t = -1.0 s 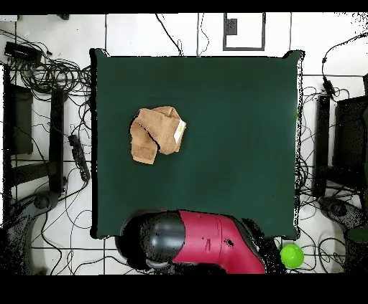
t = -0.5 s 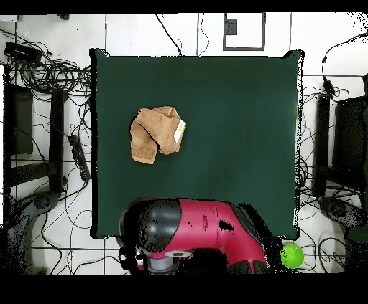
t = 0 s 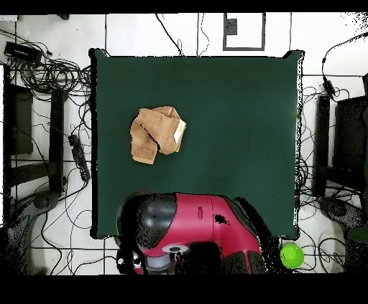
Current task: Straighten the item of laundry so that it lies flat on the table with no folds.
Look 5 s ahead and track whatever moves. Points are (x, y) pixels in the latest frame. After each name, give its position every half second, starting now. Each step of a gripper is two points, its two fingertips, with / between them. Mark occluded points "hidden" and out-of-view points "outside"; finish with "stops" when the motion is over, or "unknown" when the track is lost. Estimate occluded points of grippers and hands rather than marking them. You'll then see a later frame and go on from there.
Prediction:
gripper: (148, 271)/(164, 268) (142, 270)/(157, 266) (123, 264)/(138, 259) (96, 264)/(110, 259) (93, 267)/(107, 263) (109, 247)/(121, 249) (116, 232)/(126, 236) (113, 220)/(123, 223) (115, 210)/(124, 214) (130, 194)/(140, 197) (133, 172)/(144, 175)

